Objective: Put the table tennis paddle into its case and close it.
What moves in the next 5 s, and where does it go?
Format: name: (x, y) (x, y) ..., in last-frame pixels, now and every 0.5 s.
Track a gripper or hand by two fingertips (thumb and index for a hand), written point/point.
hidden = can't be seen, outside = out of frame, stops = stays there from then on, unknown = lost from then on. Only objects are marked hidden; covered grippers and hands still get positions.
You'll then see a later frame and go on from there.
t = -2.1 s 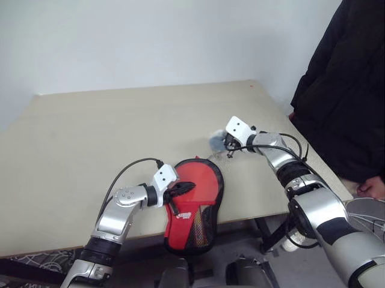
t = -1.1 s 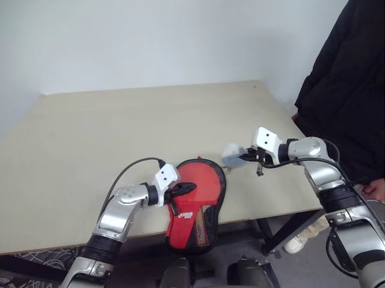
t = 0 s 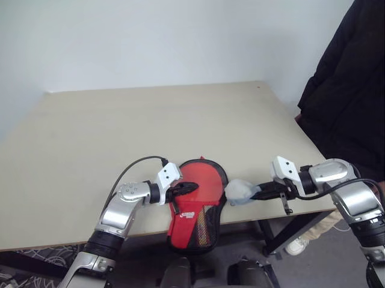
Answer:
red and black paddle case: (198, 205) (200, 206) (199, 208) (199, 208) (200, 208) (201, 208) (203, 210) (206, 211) (206, 212) (206, 212) (206, 215)
white and blue plush zipper charm: (241, 192) (241, 212) (237, 211) (239, 209) (239, 214) (240, 218) (242, 226) (241, 229) (238, 230) (239, 233) (242, 242)
left gripper: (199, 184)/(199, 187) (199, 184)/(199, 186) (199, 184)/(199, 186) (199, 184)/(199, 186) (201, 184)/(201, 186) (202, 184)/(202, 186) (206, 185)/(206, 187) (212, 183)/(212, 186) (221, 185)/(221, 188) (226, 187)/(226, 190) (226, 189)/(226, 191)
right gripper: (250, 193)/(250, 197) (251, 214)/(251, 220) (247, 212)/(246, 218) (250, 211)/(249, 215) (250, 215)/(250, 221) (251, 220)/(251, 226) (253, 230)/(253, 236) (251, 232)/(251, 238) (248, 233)/(248, 239) (250, 234)/(250, 241) (253, 241)/(253, 250)
human hand: (377, 191)/(375, 197) (381, 193)/(380, 199) (379, 193)/(378, 199) (379, 193)/(378, 199) (377, 193)/(376, 199) (374, 195)/(373, 200) (375, 200)/(374, 204) (378, 203)/(378, 208) stops

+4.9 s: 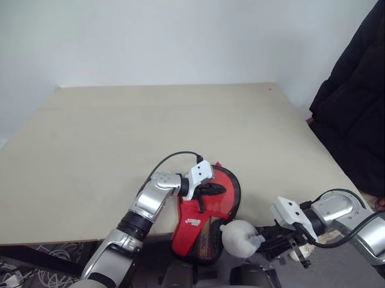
red and black paddle case: (206, 213) (207, 223) (207, 223) (207, 223) (205, 224) (205, 224) (204, 225) (204, 226) (202, 223) (199, 222) (195, 224)
white and blue plush zipper charm: (241, 239) (243, 253) (237, 248) (237, 245) (237, 245) (237, 247) (236, 250) (235, 249) (221, 248) (217, 253) (218, 250)
left gripper: (226, 188)/(226, 191) (226, 190)/(226, 192) (226, 190)/(226, 192) (225, 186)/(225, 188) (223, 185)/(223, 188) (223, 186)/(223, 189) (223, 187)/(223, 190) (223, 188)/(223, 190) (219, 186)/(219, 188) (212, 181)/(212, 183) (201, 173)/(201, 175)
right gripper: (252, 238)/(253, 246) (255, 256)/(256, 264) (248, 248)/(248, 256) (248, 245)/(249, 253) (248, 245)/(249, 253) (248, 248)/(249, 256) (248, 251)/(248, 259) (246, 248)/(247, 257) (246, 199)/(246, 220) (240, 177)/(234, 198) (231, 182)/(222, 201)
human hand: (377, 204)/(377, 209) (377, 204)/(377, 209) (377, 203)/(376, 208) (376, 202)/(375, 207) (374, 201)/(372, 206) (374, 201)/(372, 206) (374, 201)/(372, 206) (374, 202)/(372, 206) (371, 193)/(369, 198) (362, 187)/(362, 193) (359, 186)/(359, 191)

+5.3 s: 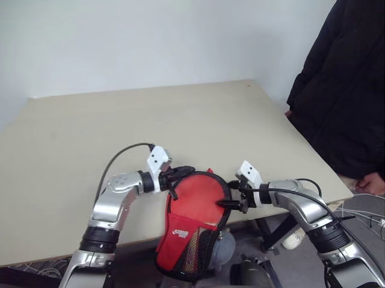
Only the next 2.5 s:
red and black paddle case: (193, 224) (191, 211) (189, 195) (182, 181) (176, 186) (170, 191)
white and blue plush zipper charm: (220, 248) (218, 247) (223, 237) (222, 215) (217, 206) (213, 197)
left gripper: (195, 168)/(195, 170) (188, 167)/(188, 170) (184, 169)/(184, 171) (180, 170)/(180, 172) (173, 171)/(173, 173) (166, 171)/(166, 174)
right gripper: (226, 185)/(215, 202) (217, 172)/(209, 185) (207, 156)/(202, 162) (200, 138)/(195, 145) (206, 130)/(197, 142) (212, 122)/(199, 139)
human hand: (357, 185)/(357, 190) (356, 183)/(355, 188) (353, 182)/(352, 187) (350, 179)/(350, 184) stops

